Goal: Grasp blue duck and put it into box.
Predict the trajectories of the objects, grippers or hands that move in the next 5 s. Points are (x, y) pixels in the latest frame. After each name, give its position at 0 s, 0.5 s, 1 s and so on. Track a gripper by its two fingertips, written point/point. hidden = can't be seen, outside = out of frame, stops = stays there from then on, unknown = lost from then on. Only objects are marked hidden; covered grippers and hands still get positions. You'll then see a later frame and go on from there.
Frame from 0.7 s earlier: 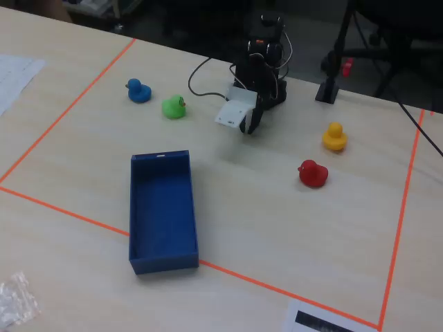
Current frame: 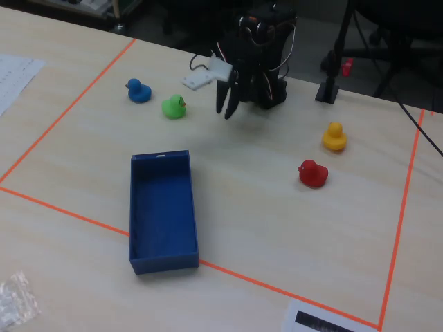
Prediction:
blue rubber duck: (139, 91) (139, 91) (139, 91) (139, 91) (139, 91) (140, 89) (142, 87) (130, 89) (136, 135) (146, 158) (157, 172)
black robot gripper: (219, 113)/(226, 119) (161, 63)/(161, 74) (102, 12)/(96, 28) (122, 59)/(118, 78) (129, 73)/(125, 93) (129, 77)/(128, 90) (129, 80)/(130, 88) (119, 85)/(119, 91) (125, 135)/(127, 140) (158, 142)/(162, 145) (197, 136)/(201, 138)

